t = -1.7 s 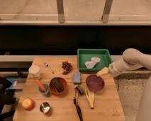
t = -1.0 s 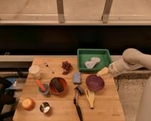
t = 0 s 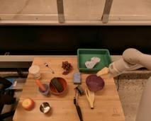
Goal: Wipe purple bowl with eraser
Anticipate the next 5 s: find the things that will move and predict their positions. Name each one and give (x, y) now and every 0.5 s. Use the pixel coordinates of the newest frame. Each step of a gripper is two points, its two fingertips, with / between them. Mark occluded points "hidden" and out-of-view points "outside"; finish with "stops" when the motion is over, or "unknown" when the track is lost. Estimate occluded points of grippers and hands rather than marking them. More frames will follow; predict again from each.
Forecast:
robot's right gripper: (99, 75)/(110, 77) (99, 75)/(110, 76) (91, 73)/(102, 71) (73, 76)/(83, 69) (65, 79)/(75, 71) (63, 79)/(73, 71) (52, 80)/(61, 72) (48, 84)/(56, 76) (51, 84)/(59, 75) (53, 83)/(62, 75) (52, 85)/(61, 77)

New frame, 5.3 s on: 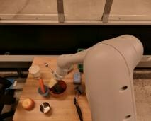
black eraser: (57, 86) (56, 88) (56, 89) (56, 89) (56, 89) (57, 88) (57, 88) (57, 84) (61, 77) (76, 70) (84, 69)
robot's right gripper: (51, 86)/(61, 78) (52, 86)/(62, 77) (53, 87)/(63, 78) (52, 90)/(62, 81) (51, 92)/(61, 83) (51, 91)/(61, 83) (56, 88)/(60, 85) (58, 85)/(59, 84) (61, 76)/(61, 76) (74, 67)/(75, 67) (89, 69)/(90, 69)

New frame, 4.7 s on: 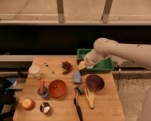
black eraser: (82, 67) (86, 70) (90, 72) (94, 76) (96, 79) (94, 79) (93, 81) (100, 81) (96, 78) stops
robot's right gripper: (83, 67)/(83, 66) (93, 72)/(94, 71) (93, 72)/(94, 71) (94, 76)/(95, 76) (98, 78)/(99, 78) (94, 76)/(95, 76) (93, 79)/(93, 79) (102, 80)/(103, 80) (99, 76)/(99, 76) (93, 76)/(94, 75) (100, 81)/(101, 81)

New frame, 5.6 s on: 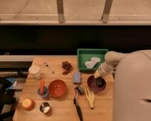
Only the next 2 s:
black eraser: (98, 78) (97, 80) (102, 82) (100, 80) (94, 79)
robot's right gripper: (99, 76)/(100, 76) (96, 78)/(97, 78) (105, 82)/(105, 82) (103, 78)/(104, 78) (95, 77)/(96, 77)

